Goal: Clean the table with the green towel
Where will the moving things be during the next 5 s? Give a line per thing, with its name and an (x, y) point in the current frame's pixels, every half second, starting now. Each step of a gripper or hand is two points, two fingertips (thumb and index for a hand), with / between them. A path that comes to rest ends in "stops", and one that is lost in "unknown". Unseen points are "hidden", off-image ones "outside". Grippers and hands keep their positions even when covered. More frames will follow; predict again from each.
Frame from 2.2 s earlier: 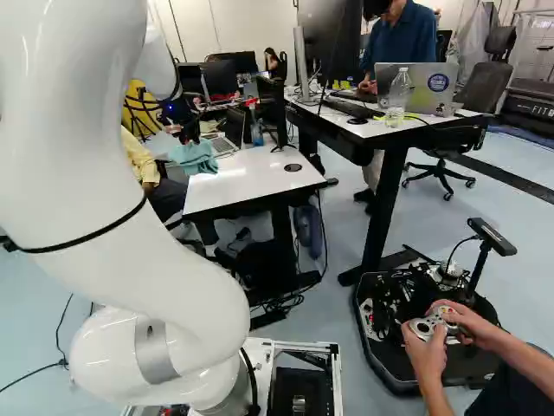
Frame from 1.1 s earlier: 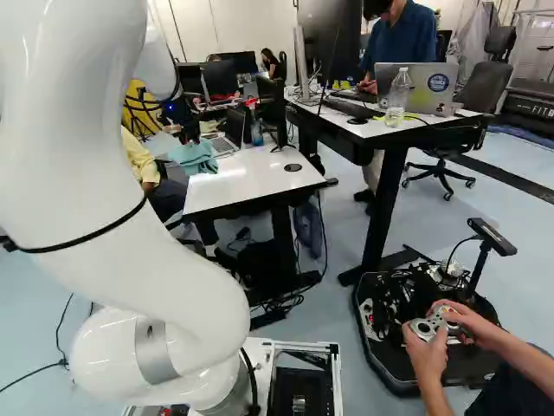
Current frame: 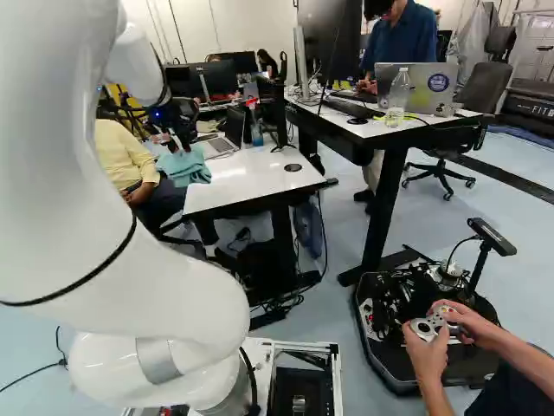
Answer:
green towel: (184, 167) (180, 172) (180, 172) (189, 167) (195, 162) (199, 161) (201, 163) (202, 166) (203, 171) (204, 177) (205, 182)
robot's right gripper: (186, 155)/(193, 154) (182, 159)/(190, 159) (182, 160)/(190, 159) (192, 155)/(199, 155) (197, 150)/(203, 149) (201, 151)/(208, 150) (202, 154)/(208, 153) (204, 156)/(209, 155) (204, 161)/(210, 161) (205, 167)/(211, 166) (208, 174)/(213, 173)

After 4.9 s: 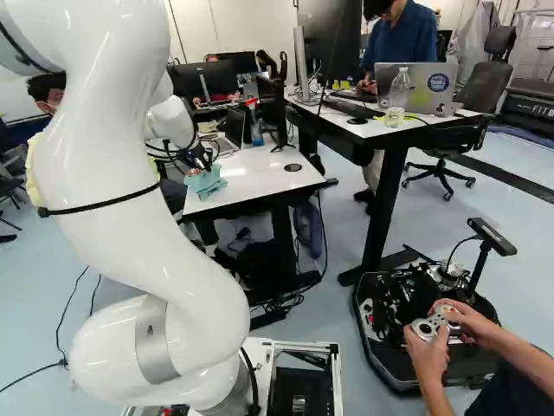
green towel: (205, 181) (206, 184) (206, 184) (205, 183) (205, 182) (204, 181) (208, 184) (212, 187) (209, 190) (199, 192) (197, 188)
robot's right gripper: (207, 172)/(213, 171) (209, 179)/(215, 178) (209, 180)/(215, 179) (210, 183)/(215, 182) (205, 183)/(211, 182) (207, 178)/(212, 177) (217, 177)/(222, 176) (217, 182)/(223, 182) (210, 188)/(215, 187) (197, 190)/(203, 189) (198, 184)/(203, 183)

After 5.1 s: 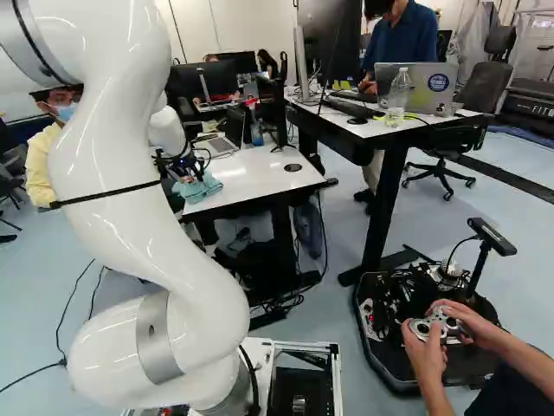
green towel: (197, 187) (206, 181) (209, 184) (212, 188) (210, 188) (205, 187) (199, 186) (197, 181) (197, 172) (197, 167) (194, 163)
robot's right gripper: (199, 183)/(204, 182) (209, 177)/(214, 176) (219, 177)/(224, 177) (217, 183)/(223, 182) (204, 186)/(210, 186) (199, 185)/(205, 184) (198, 180)/(203, 179) (196, 172)/(202, 171) (198, 163)/(204, 162) (198, 156)/(204, 155) (196, 153)/(202, 152)

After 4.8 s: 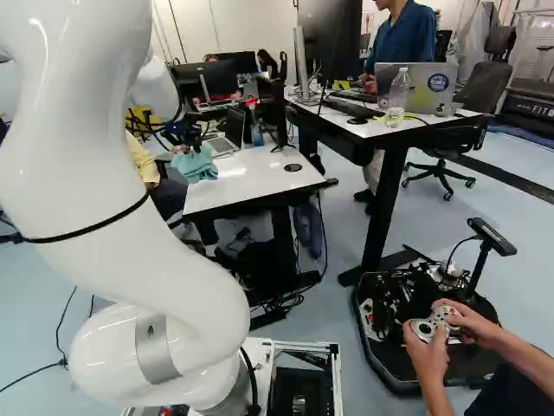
green towel: (195, 165) (194, 161) (193, 159) (193, 157) (192, 157) (186, 164) (183, 168) (184, 168) (193, 162) (200, 156) (201, 151)
robot's right gripper: (197, 154)/(203, 154) (196, 152)/(202, 151) (195, 148)/(201, 147) (194, 147)/(201, 146) (194, 147)/(200, 146) (188, 152)/(194, 151) (183, 158)/(190, 157) (186, 157)/(193, 156) (195, 151)/(201, 150) (201, 145)/(207, 145) (202, 141)/(207, 140)

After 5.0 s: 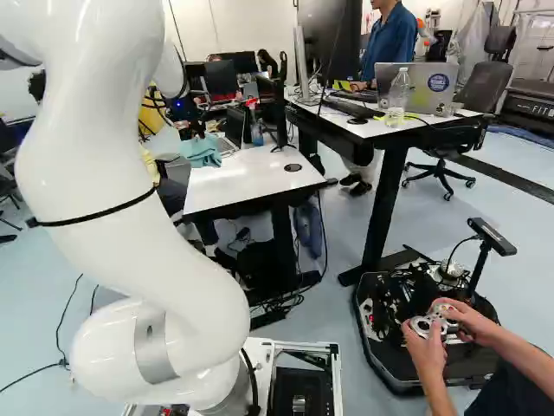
green towel: (201, 151) (201, 148) (200, 149) (202, 155) (203, 159) (205, 163) (207, 166) (209, 171) stops
robot's right gripper: (202, 141)/(207, 140) (203, 138)/(208, 137) (202, 140)/(207, 139) (203, 145)/(208, 145) (205, 149)/(210, 149) (206, 152)/(211, 152) (208, 157)/(213, 157) (211, 165)/(215, 164) (211, 166)/(216, 165) (211, 167)/(216, 166) (211, 171)/(216, 171)

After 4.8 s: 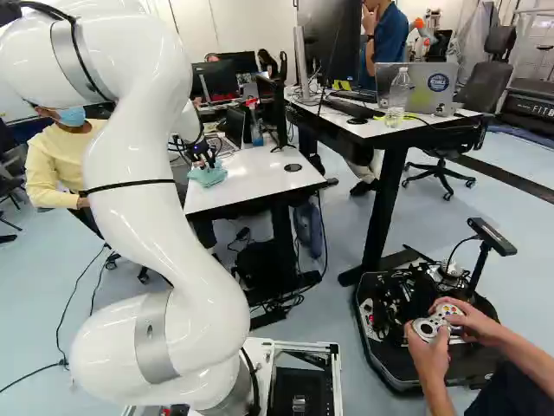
human hand on the right: (446, 318)/(429, 311) (445, 310)/(429, 310) stops

